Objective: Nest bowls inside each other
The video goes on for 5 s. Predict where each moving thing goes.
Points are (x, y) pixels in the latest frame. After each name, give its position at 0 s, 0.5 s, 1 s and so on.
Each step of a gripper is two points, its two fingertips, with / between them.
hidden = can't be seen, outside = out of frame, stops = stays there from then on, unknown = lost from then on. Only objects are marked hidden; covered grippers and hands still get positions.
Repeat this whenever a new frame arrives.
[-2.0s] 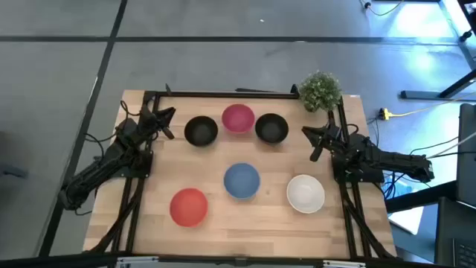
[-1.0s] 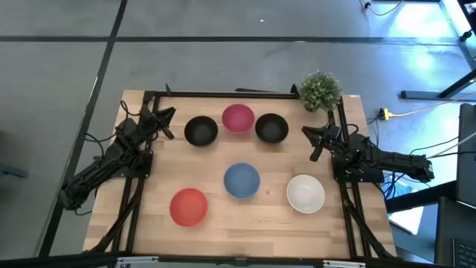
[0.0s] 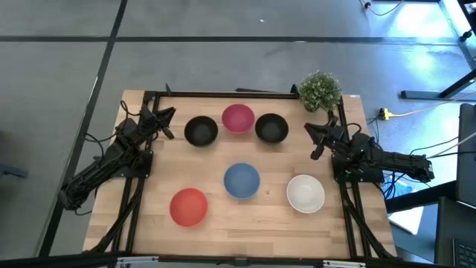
robot's left gripper: (174, 108)/(176, 110) (174, 108)/(176, 110) (173, 107)/(175, 108) (179, 116)/(179, 117) (187, 115)/(188, 120) (194, 118)/(195, 122) stops
robot's right gripper: (305, 125)/(306, 124) (320, 114)/(321, 112) (306, 117)/(309, 111) (300, 130)/(301, 120) (295, 133)/(297, 123) (300, 152)/(301, 143) (310, 173)/(309, 167) (308, 186)/(307, 179) (305, 182)/(306, 174) stops

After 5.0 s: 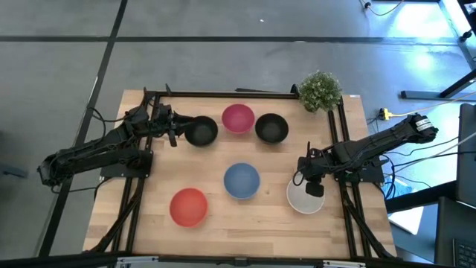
white bowl: (306, 194) (302, 194) (290, 184) (272, 178) (256, 178) (246, 177) (241, 174) (241, 175) (242, 177) stops
robot's right gripper: (305, 180)/(305, 177) (304, 178)/(304, 177) (292, 168)/(292, 168) (272, 159)/(272, 159) (250, 157)/(250, 157) (245, 161)/(245, 161) (239, 158)/(239, 158) (238, 156)/(238, 156) (239, 160)/(239, 160) (239, 161)/(239, 161) (237, 164)/(237, 164)

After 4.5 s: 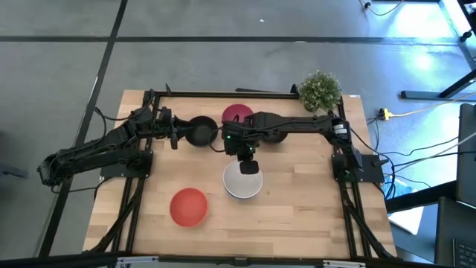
robot's right gripper: (239, 161)/(239, 161) (237, 164)/(237, 164) (236, 164)/(236, 164) (237, 166)/(236, 163) (241, 163)/(240, 157) (238, 148)/(237, 141) (244, 137)/(243, 131) (240, 139)/(239, 134) (237, 134)/(236, 129) stops

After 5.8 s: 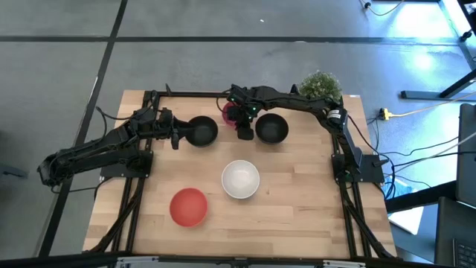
magenta bowl: (238, 114) (238, 114) (238, 114) (237, 115) (236, 116) (234, 119) (228, 131) (232, 141) (235, 156) (236, 166) (236, 171)
robot's right gripper: (236, 130)/(235, 125) (237, 128)/(237, 124) (241, 132)/(241, 128) (239, 129)/(239, 127) (240, 128)/(240, 128) (234, 130)/(234, 130) (232, 147)/(232, 147) (237, 156)/(237, 156) (243, 180)/(243, 180) (238, 186)/(238, 186) (241, 193)/(241, 193)

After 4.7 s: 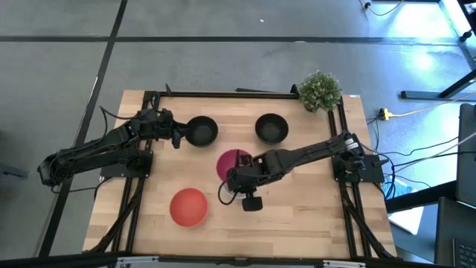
magenta bowl: (235, 168) (237, 172) (238, 176) stops
robot's right gripper: (238, 188)/(238, 188) (241, 196)/(241, 196) (242, 197)/(242, 197) (241, 198)/(241, 196) (240, 199)/(240, 197) (241, 199)/(241, 196) (250, 185)/(249, 175) (259, 161)/(260, 148) (267, 156)/(269, 144) (269, 151)/(272, 141) (270, 145)/(273, 135)

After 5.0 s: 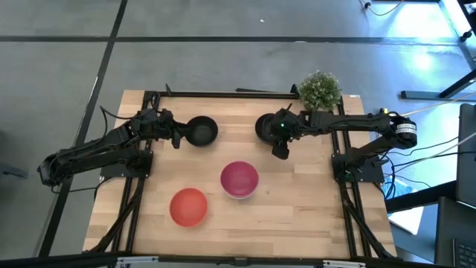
black bowl: (271, 128) (271, 127) (270, 128) (271, 126) (271, 126) (267, 124) (259, 136) (253, 150) (245, 163) (235, 170) (236, 176)
robot's right gripper: (270, 145)/(273, 135) (266, 146)/(268, 137) (265, 147)/(268, 138) (266, 141)/(266, 140) (266, 140)/(266, 140) (263, 138)/(263, 138) (255, 143)/(255, 143) (253, 169)/(253, 169) (248, 183)/(248, 183) (237, 191)/(237, 191) (237, 197)/(237, 196)

